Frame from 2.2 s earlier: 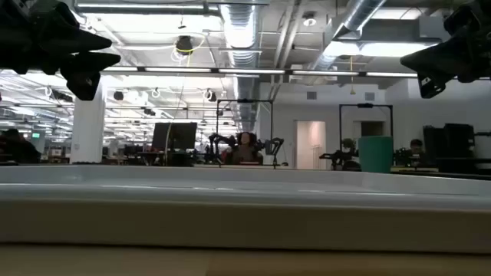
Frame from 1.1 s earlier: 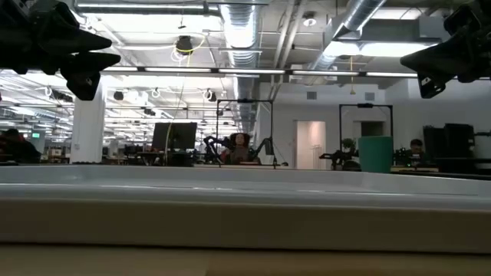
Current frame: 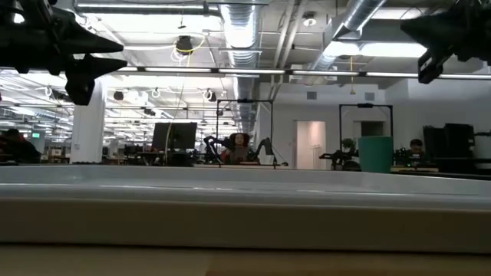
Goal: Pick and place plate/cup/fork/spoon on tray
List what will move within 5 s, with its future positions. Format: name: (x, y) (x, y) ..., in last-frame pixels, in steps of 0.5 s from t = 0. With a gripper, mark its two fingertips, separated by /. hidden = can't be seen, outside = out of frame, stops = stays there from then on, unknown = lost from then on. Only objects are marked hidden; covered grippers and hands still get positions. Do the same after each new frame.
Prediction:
robot's left gripper: (126, 62)/(123, 49) (127, 51)/(125, 38) (106, 62)/(108, 47) outside outside outside outside outside outside outside outside
robot's right gripper: (404, 24)/(401, 28) (398, 22)/(396, 25) (395, 33)/(392, 39) (394, 40)/(391, 46) (394, 41)/(391, 47) (394, 43)/(391, 49) stops

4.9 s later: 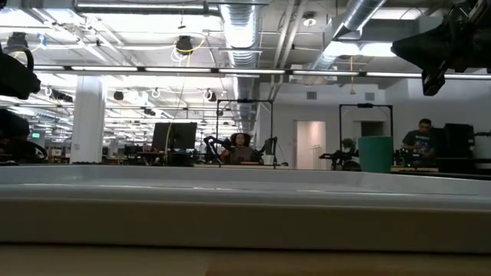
fork with orange and white handle: hidden hidden hidden hidden hidden hidden (251, 151) (292, 161) (312, 168) (301, 175) (296, 184)
robot's left gripper: outside outside outside outside (75, 52)/(75, 52) (195, 80)/(195, 80) (275, 109)/(275, 109) (291, 130)/(291, 130) (287, 143)/(287, 143) (286, 150)/(285, 149) (289, 150)/(289, 150)
robot's right gripper: (394, 45)/(391, 50) (393, 48)/(391, 54) (393, 52)/(391, 57) (393, 52)/(391, 58) (393, 54)/(391, 60) (393, 55)/(391, 60) (393, 58)/(391, 63) (393, 60)/(391, 65) stops

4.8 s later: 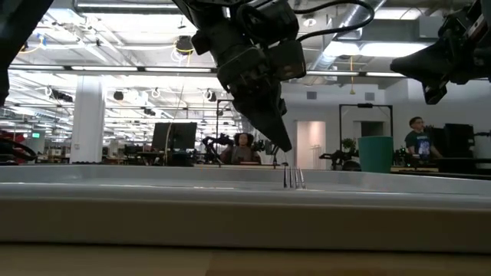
spoon with orange and white handle: hidden hidden hidden hidden hidden hidden hidden hidden hidden (103, 64) (173, 80)
robot's left gripper: (288, 149)/(288, 148) (261, 125)/(259, 118) (64, 152)/(47, 141) outside outside outside outside outside outside (72, 71)/(72, 71) (177, 96)/(177, 96)

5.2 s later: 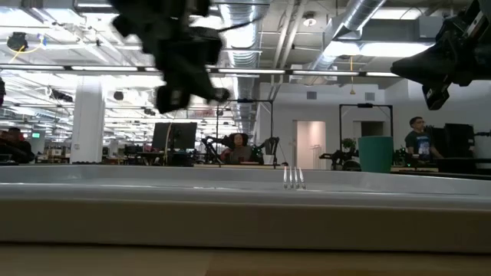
spoon with orange and white handle: (212, 89) (322, 132) (347, 163) (340, 173) (338, 178) (336, 180) stops
robot's left gripper: (215, 97)/(215, 97) (310, 113)/(310, 113) (321, 140)/(321, 140) (317, 157)/(317, 157) (323, 161)/(323, 161) (321, 168)/(324, 166) (319, 170)/(326, 166) (321, 134)/(334, 115) (309, 20)/outside outside outside
robot's right gripper: (393, 69)/(391, 74) (393, 69)/(391, 74) (393, 69)/(391, 74) (393, 69)/(391, 74) (393, 69)/(391, 74) (393, 69)/(391, 74) (393, 69)/(391, 74) (393, 69)/(391, 74) (394, 49)/(391, 55) (391, 27)/(397, 37) (354, 12)/(359, 23)

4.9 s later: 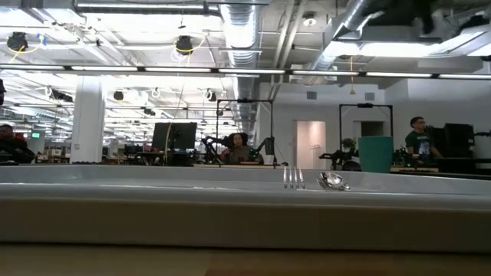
teal plastic cup: (376, 155) (376, 155) (376, 155) (376, 155) (368, 153) (348, 149) (328, 146) (298, 144) (253, 146) (225, 147) (223, 147)
robot's left gripper: outside (257, 41)/(262, 24) (261, 49)/(265, 32) (239, 32)/(242, 13) (215, 11)/outside (190, 12)/outside (186, 13)/outside (186, 14)/outside (171, 14)/outside (167, 18)/outside (163, 31)/(165, 12)
robot's right gripper: (362, 14)/(369, 23) (377, 80)/(384, 86) (394, 87)/(402, 89) (378, 106)/(397, 108) (379, 131)/(397, 132) (376, 142)/(387, 142) (365, 140)/(366, 140) (292, 123)/(292, 123) (243, 132)/(244, 132) (235, 136)/(238, 137) (231, 127)/(241, 133)

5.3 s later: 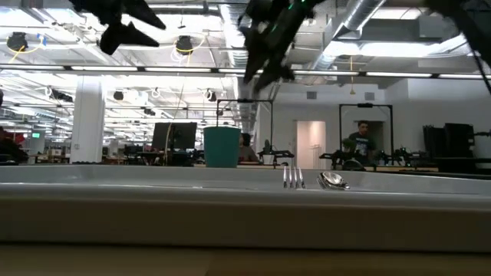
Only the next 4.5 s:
teal plastic cup: (222, 147) (222, 147) (222, 147) (220, 146) (194, 124) (143, 104) (117, 127) (116, 139) stops
robot's left gripper: (161, 47)/(167, 32) (203, 103)/(213, 96) (208, 132)/(218, 129) (212, 135)/(214, 134) (208, 106)/(208, 106) (137, 76)/(137, 76) (126, 106)/(126, 106) (118, 119)/(118, 119) (119, 118)/(119, 118) (117, 126)/(117, 126)
robot's right gripper: (245, 81)/(256, 91) (300, 19)/(309, 29) (307, 4)/(315, 15) (307, 7)/(315, 17) (311, 12)/(319, 20) (315, 16)/(323, 23) (313, 20)/(320, 27) stops

